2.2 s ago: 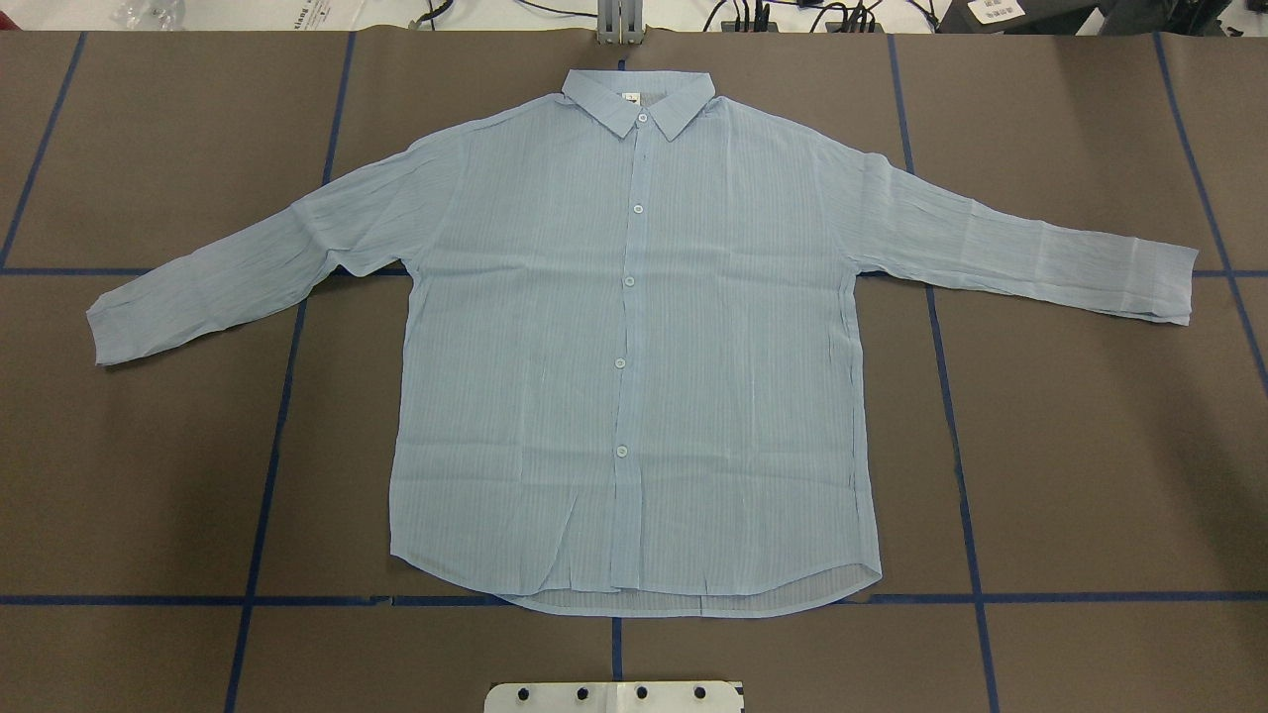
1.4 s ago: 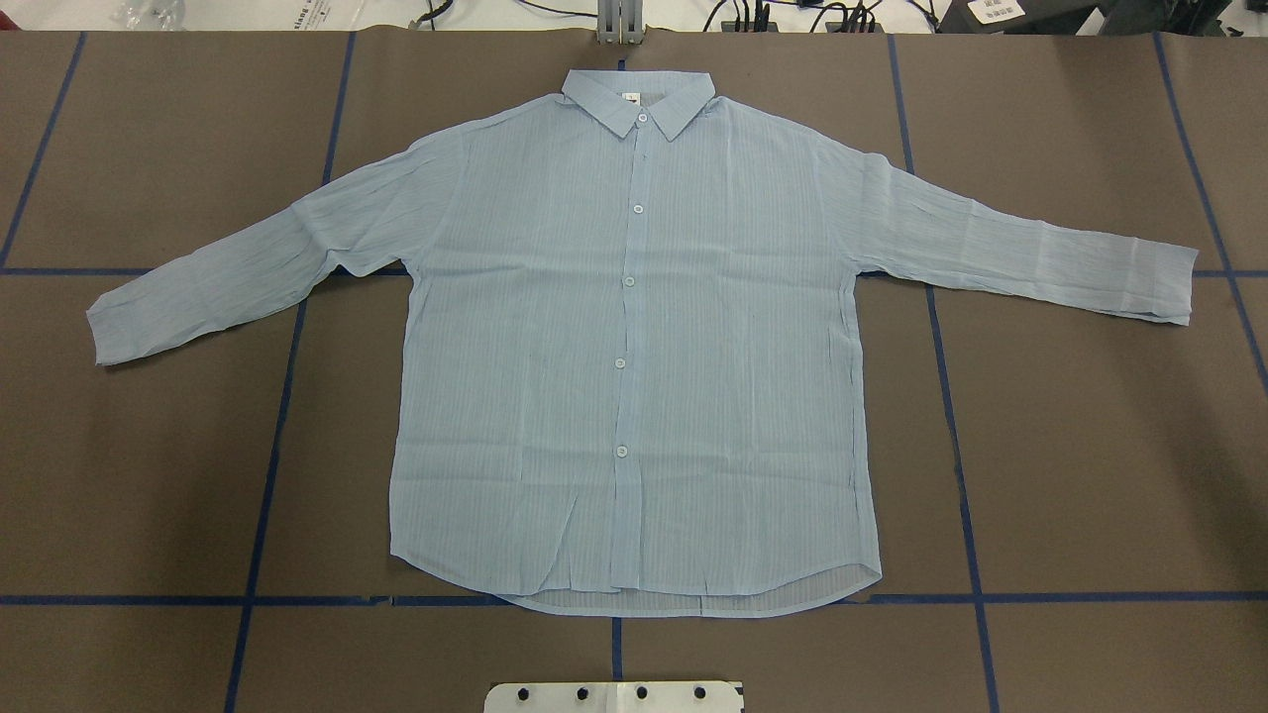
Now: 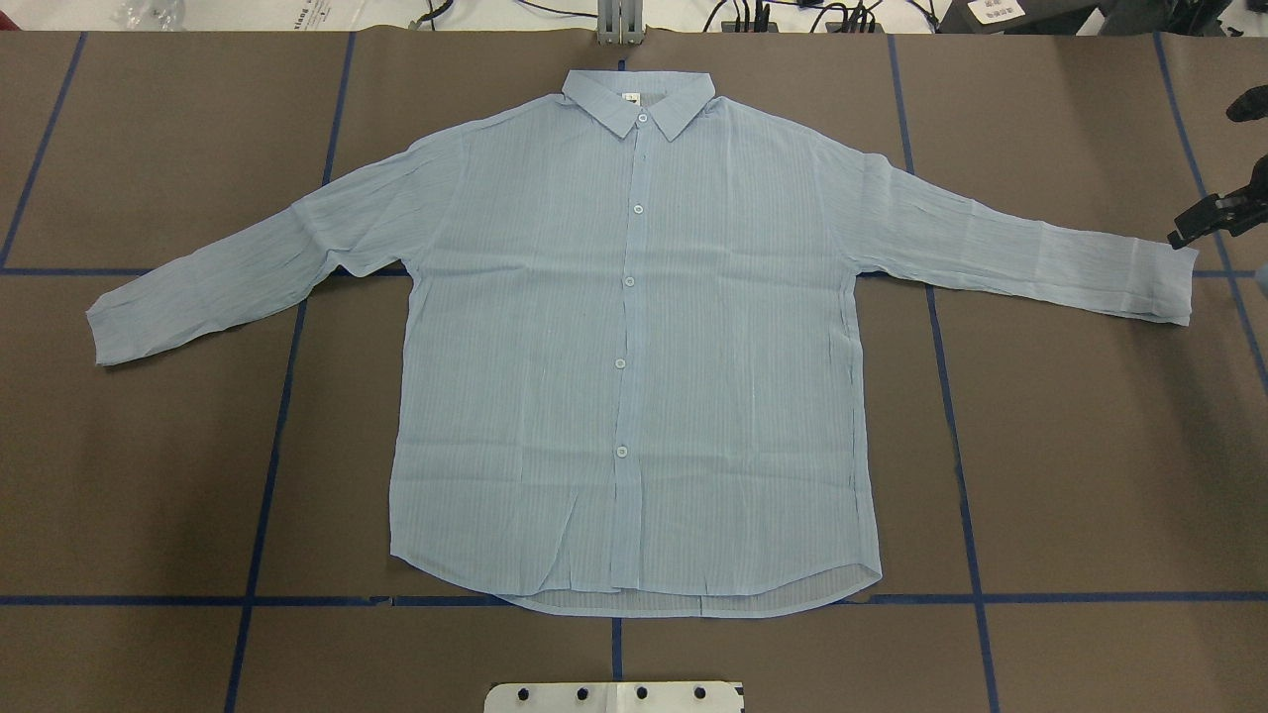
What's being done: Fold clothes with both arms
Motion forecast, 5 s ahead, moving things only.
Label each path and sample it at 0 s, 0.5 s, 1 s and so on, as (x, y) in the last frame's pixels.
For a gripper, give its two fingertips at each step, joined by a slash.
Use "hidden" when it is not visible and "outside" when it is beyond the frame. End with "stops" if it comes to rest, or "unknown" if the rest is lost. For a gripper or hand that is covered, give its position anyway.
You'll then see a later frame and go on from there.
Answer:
light blue button-up shirt: (634, 333) (634, 333) (634, 333) (634, 333) (631, 333) (625, 335) (613, 338) (601, 341) stops
robot's right gripper: (1174, 242)/(1228, 229) (1165, 257)/(1212, 242) (1175, 264)/(1213, 252) (1187, 257)/(1192, 255) (1143, 222)/(1143, 222) (1003, 230)/(1003, 230) (812, 223)/(812, 223) (649, 179)/(649, 179) (548, 188)/(548, 188) (524, 199)/(524, 199) (506, 205)/(522, 214)

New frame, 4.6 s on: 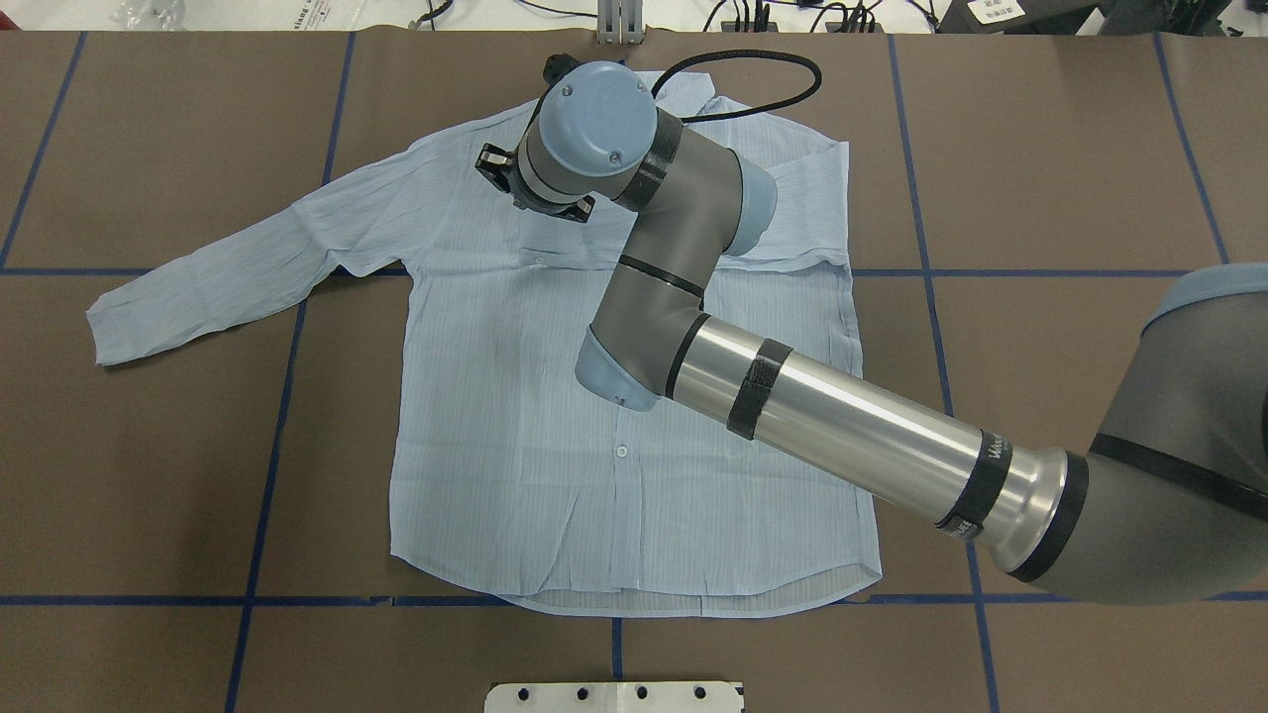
robot's left gripper: outside outside outside/(12, 261) (43, 293)/(102, 289) (75, 313)/(118, 309) (81, 319)/(111, 316) (81, 314)/(112, 311) (86, 313)/(117, 310) (87, 314)/(118, 312) (108, 310)/(108, 310) (195, 250)/(196, 250)
robot's right gripper: (522, 201)/(522, 201) (493, 202)/(526, 220) (488, 190)/(554, 232) (624, 218)/(691, 263) (717, 219)/(783, 263) (727, 224)/(794, 266) (729, 223)/(796, 266) (732, 224)/(799, 267) (734, 227)/(800, 270) (734, 227)/(801, 270) (773, 219)/(840, 260)

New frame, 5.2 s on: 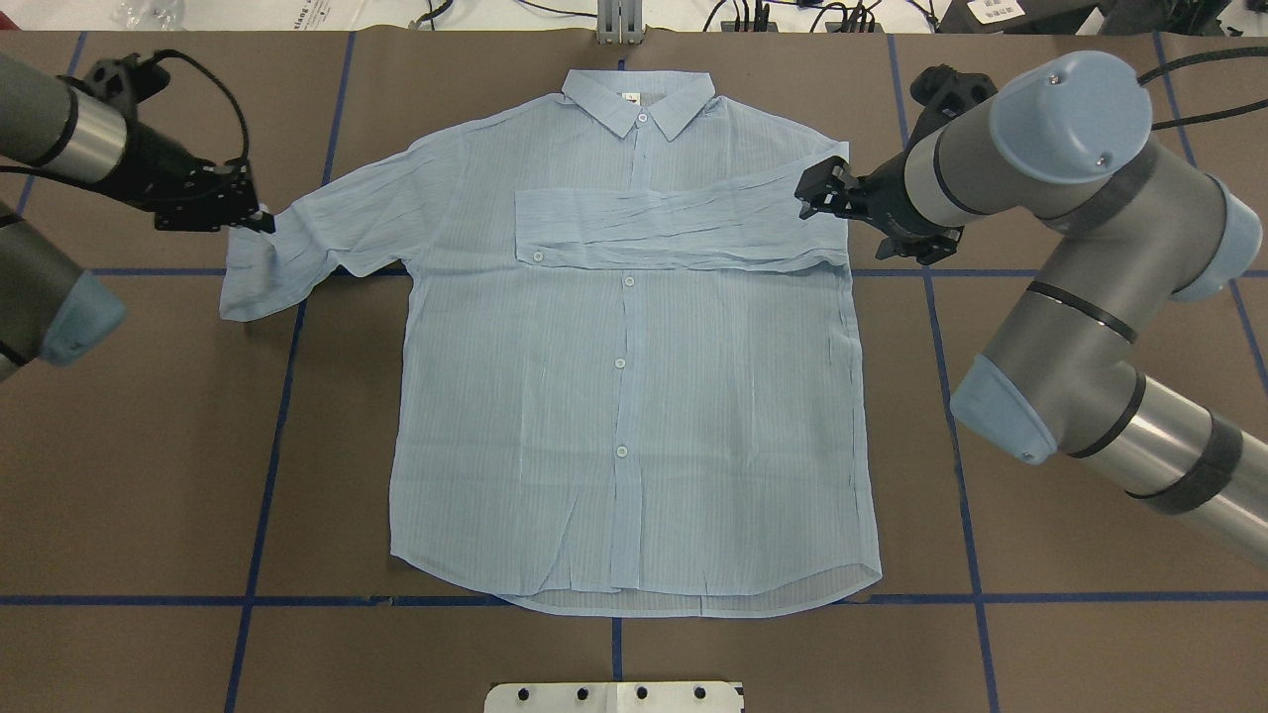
light blue button-up shirt: (612, 345) (629, 350) stops
robot's left gripper: (279, 227)/(279, 226) (514, 192)/(515, 192) (688, 200)/(689, 200) (715, 206)/(721, 202) (709, 208)/(761, 165) (548, 253)/(615, 204) (485, 253)/(553, 209) (469, 251)/(537, 207) stops
robot's right gripper: (810, 212)/(880, 248) (940, 192)/(1014, 216) (1012, 208)/(1083, 231) (1020, 213)/(1090, 236) (994, 233)/(1063, 258) (870, 349)/(936, 385) (813, 485)/(875, 527) (838, 530)/(899, 570) (841, 548)/(895, 583) (851, 562)/(877, 579) (870, 570)/(870, 570)

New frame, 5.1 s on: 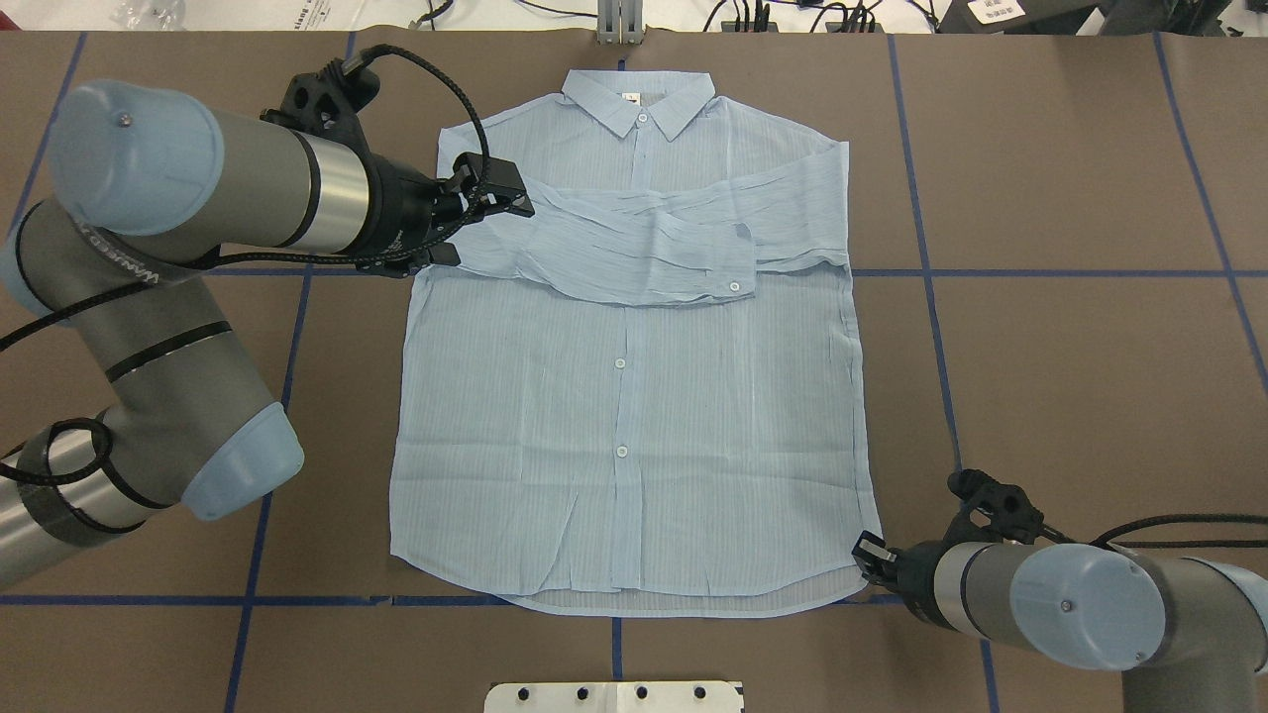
light blue button-up shirt: (636, 356) (638, 361) (640, 364) (640, 364) (640, 364) (640, 364) (640, 364) (639, 394) (638, 421) (638, 403) (638, 382)
robot's left gripper: (458, 254)/(525, 210) (398, 351)/(463, 315) (348, 493)/(412, 467) (364, 544)/(417, 523) (389, 557)/(428, 541) (394, 555)/(413, 547) (403, 551)/(403, 551) (392, 574)/(392, 574) (391, 647)/(391, 647) (395, 608)/(395, 608) (369, 458)/(369, 458)
robot's right gripper: (870, 570)/(871, 570) (885, 586)/(885, 586) (880, 598)/(881, 598) (879, 598)/(879, 599) (881, 597)/(881, 597) (880, 596)/(880, 596) (880, 596)/(880, 596) (883, 616)/(883, 616) (882, 645)/(883, 646) (887, 588)/(887, 588) (910, 486)/(911, 486)

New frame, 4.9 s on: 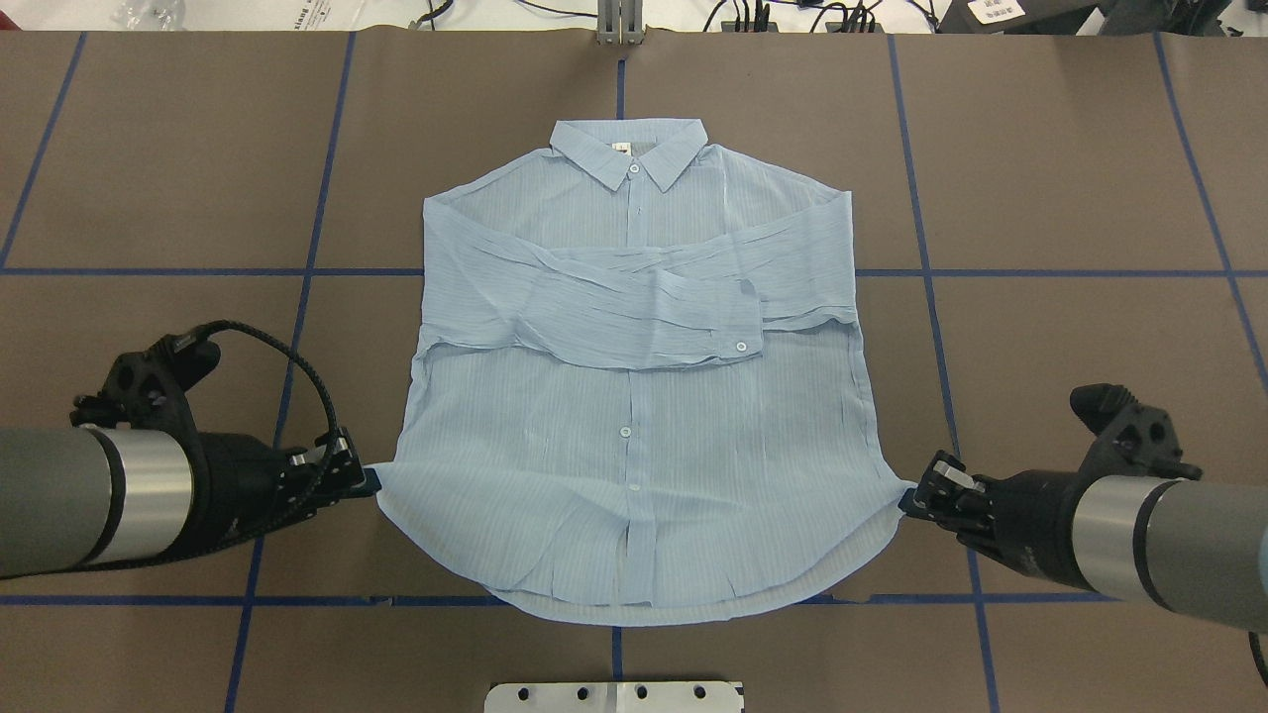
light blue button-up shirt: (638, 388) (636, 348) (634, 308) (633, 289) (634, 281) (635, 275) stops
robot's left gripper: (375, 479)/(375, 479) (350, 385)/(350, 385) (387, 281)/(387, 281) (383, 223)/(383, 223) (397, 202)/(397, 202) (412, 185)/(412, 185) (420, 177)/(420, 177) (421, 176)/(421, 176) (424, 175)/(424, 175) (423, 174)/(424, 174) (411, 177)/(431, 165)
robot's right gripper: (906, 501)/(906, 501) (933, 433)/(933, 433) (914, 386)/(914, 387) (893, 300)/(893, 301) (873, 227)/(873, 227) (866, 196)/(866, 196) (855, 192)/(855, 192) (850, 190)/(850, 190) (856, 190)/(856, 191) (853, 190)/(854, 190) (830, 175)/(855, 193)

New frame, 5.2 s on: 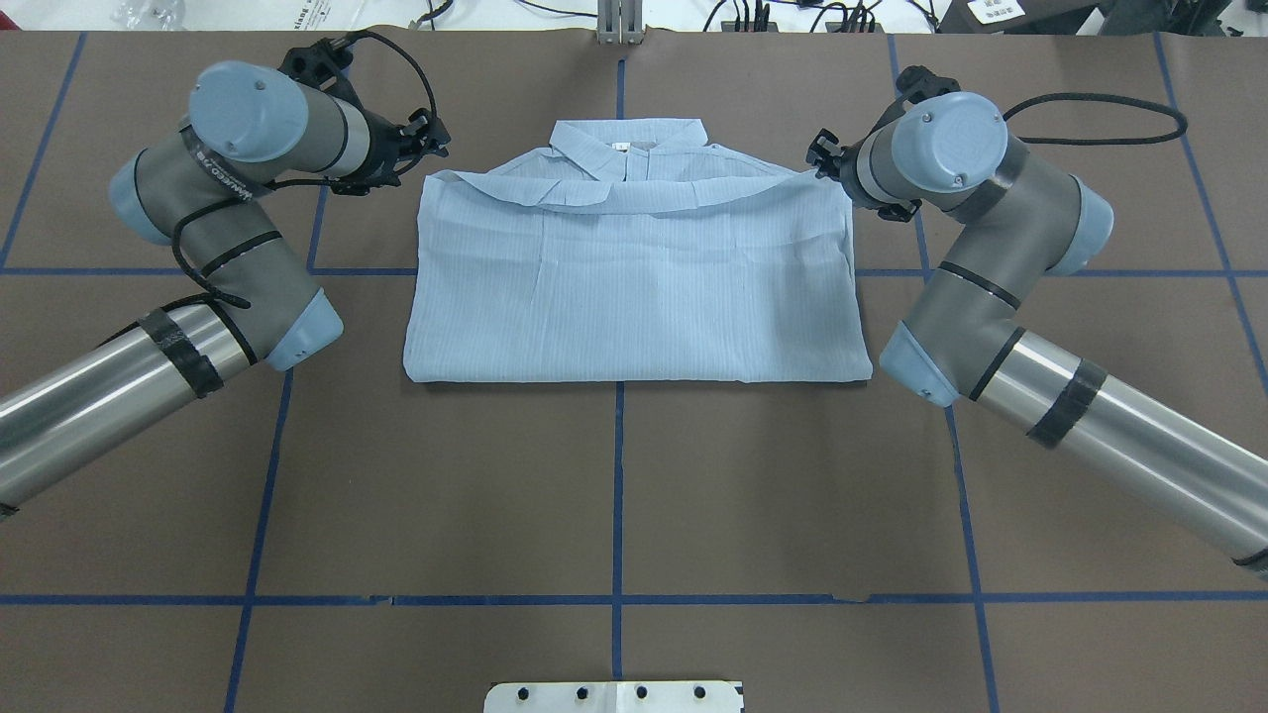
light blue button-up shirt: (636, 265) (636, 265) (636, 265) (636, 265) (636, 266) (638, 270) (677, 321) (734, 410) (748, 457) (763, 504) (763, 505)
robot's left gripper: (402, 177)/(439, 154) (390, 177)/(434, 150) (387, 177)/(431, 150) (386, 177)/(430, 150) (386, 177)/(430, 150) (387, 176)/(431, 149) (391, 173)/(435, 144) (400, 186)/(444, 154) (427, 268)/(469, 231) (457, 389)/(502, 351) (477, 446)/(523, 413)
robot's right gripper: (824, 176)/(859, 202) (844, 271)/(883, 303) (838, 318)/(877, 349) (844, 334)/(880, 362) (853, 345)/(869, 357) (864, 359)/(864, 359) (897, 450)/(898, 450) (917, 666)/(918, 667) outside (875, 624)/(955, 677) (861, 409)/(927, 470)

